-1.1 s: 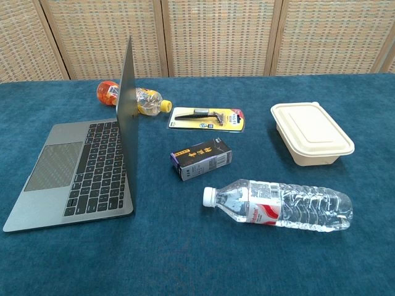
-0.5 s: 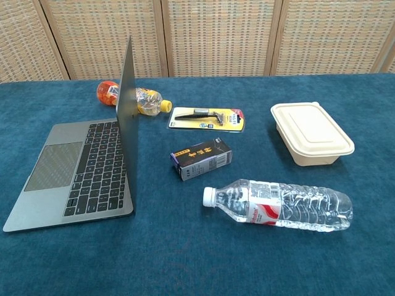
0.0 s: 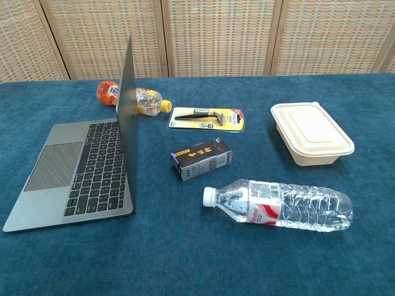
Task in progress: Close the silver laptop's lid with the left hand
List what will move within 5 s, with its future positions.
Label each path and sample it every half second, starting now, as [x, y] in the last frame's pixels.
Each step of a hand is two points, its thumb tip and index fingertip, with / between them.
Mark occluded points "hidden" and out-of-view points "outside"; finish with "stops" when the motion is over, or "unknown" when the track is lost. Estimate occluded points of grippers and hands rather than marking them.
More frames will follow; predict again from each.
silver and black robot hand: outside outside outside [0, 42]/[30, 38] [23, 27]/[88, 26] [74, 33]/[132, 34] [105, 45]/[156, 52] [109, 46]/[150, 68] [113, 46]/[143, 79] [113, 43]/[132, 82] [110, 44]/[123, 85]

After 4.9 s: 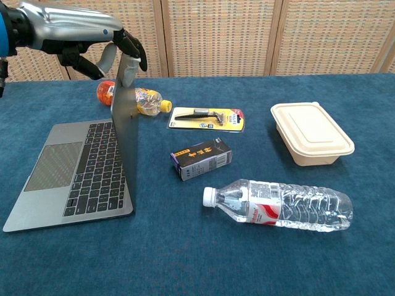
silver laptop: [86, 158] [84, 154] [82, 151] [79, 150] [74, 152] [71, 157] [71, 163] [74, 170] [77, 172] stops
silver and black robot hand: [112, 44]/[126, 86] [101, 42]/[109, 84] [79, 48]/[86, 89] [57, 60]/[64, 100] [32, 78]/[37, 115] [16, 102]/[21, 135] [14, 126]/[15, 157] [15, 143]/[15, 170] [19, 150]/[18, 176] [3, 142]/[38, 112] outside

